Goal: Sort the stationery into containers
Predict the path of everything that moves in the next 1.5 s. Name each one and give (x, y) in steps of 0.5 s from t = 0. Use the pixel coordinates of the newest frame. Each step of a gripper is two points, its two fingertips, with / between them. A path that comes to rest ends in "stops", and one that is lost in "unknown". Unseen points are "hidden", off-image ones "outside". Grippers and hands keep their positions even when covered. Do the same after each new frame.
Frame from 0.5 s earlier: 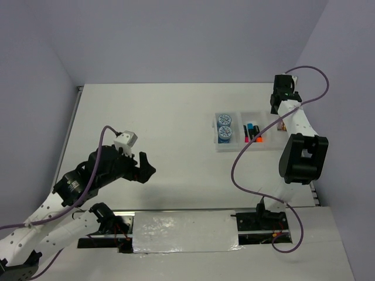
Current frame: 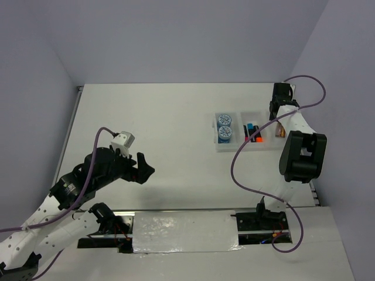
robot's left gripper: (137, 162)/(155, 168) (137, 162)/(155, 169) (134, 161)/(153, 166) (101, 138)/(126, 135)
robot's right gripper: (279, 120)/(289, 121) (275, 120)/(291, 123) (274, 108)/(293, 114) (268, 123)/(293, 128)

